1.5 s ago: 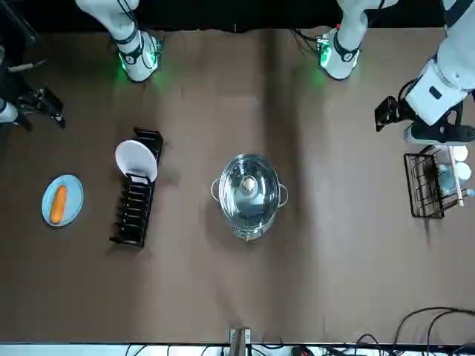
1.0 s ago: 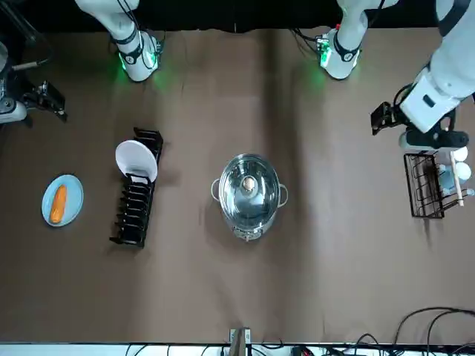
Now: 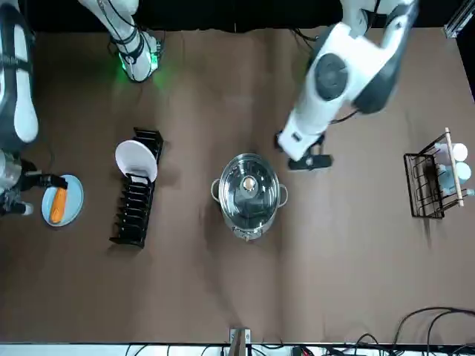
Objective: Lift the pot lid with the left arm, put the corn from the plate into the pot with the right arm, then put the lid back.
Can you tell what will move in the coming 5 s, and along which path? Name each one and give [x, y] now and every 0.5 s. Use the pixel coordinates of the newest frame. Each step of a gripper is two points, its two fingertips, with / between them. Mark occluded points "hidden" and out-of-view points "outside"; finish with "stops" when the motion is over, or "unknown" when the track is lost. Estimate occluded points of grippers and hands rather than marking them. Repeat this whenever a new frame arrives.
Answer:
orange corn cob: [58, 204] [58, 204] [58, 204] [58, 206] [57, 209] [53, 200] [73, 186] [135, 167] hidden hidden [249, 180]
glass pot lid: [249, 191] [249, 191] [249, 191] [249, 191] [249, 191] [252, 191] [267, 194] [316, 191] [358, 184] [372, 182] [376, 182]
left gripper: [33, 205]/[9, 208] [45, 205]/[25, 206] [57, 205]/[41, 204] [65, 207]/[51, 205] [64, 209]/[50, 207] [61, 200]/[46, 199] [81, 185]/[66, 187] [141, 167]/[128, 171] [200, 165]/[188, 167] [231, 172]/[219, 174] [252, 182]/[239, 183]
right gripper: [293, 168]/[317, 165] [273, 176]/[296, 172] [254, 183]/[274, 178] [241, 187]/[259, 183] [244, 187]/[255, 183] [246, 186]/[258, 183] [263, 190]/[274, 186] [318, 188]/[330, 184] [363, 187]/[375, 184] [378, 187]/[390, 184] [383, 188]/[395, 185]

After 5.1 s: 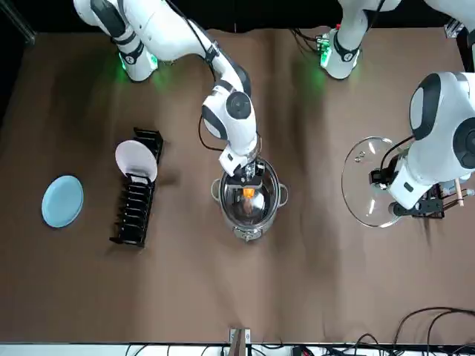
orange corn cob: [249, 180] [249, 188] [249, 195] stops
glass pot lid: [377, 182] [376, 181] [375, 181] [369, 187] [321, 192] [281, 191] [260, 188] [253, 188] [250, 191] stops
left gripper: [255, 183]/[242, 184] [255, 190]/[242, 190] [255, 197]/[241, 197] [259, 193]/[236, 193] [242, 189]/[219, 185] [194, 191]/[167, 192] [115, 187]/[87, 190] [56, 175]/[29, 179] [39, 168]/[13, 171] [20, 143]/[1, 139] outside
right gripper: [384, 188]/[396, 185] [383, 187]/[394, 185] [381, 187]/[393, 185] [375, 190]/[386, 188] [322, 189]/[334, 186] [277, 186]/[289, 182] [255, 183]/[267, 180] [247, 184]/[259, 180] [244, 185]/[256, 182] [241, 186]/[259, 181] [240, 186]/[259, 181]

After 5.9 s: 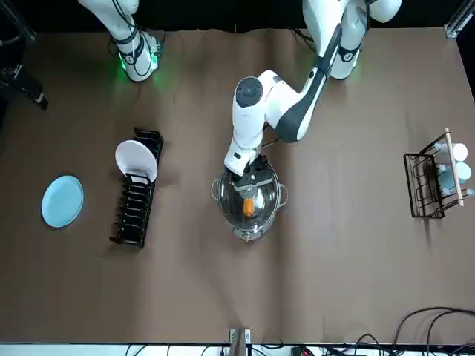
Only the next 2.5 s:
right gripper: [239, 187]/[259, 182] [271, 188]/[292, 183] [317, 180]/[340, 177] [370, 153]/[394, 156] [390, 141]/[415, 145] [393, 142]/[418, 145]

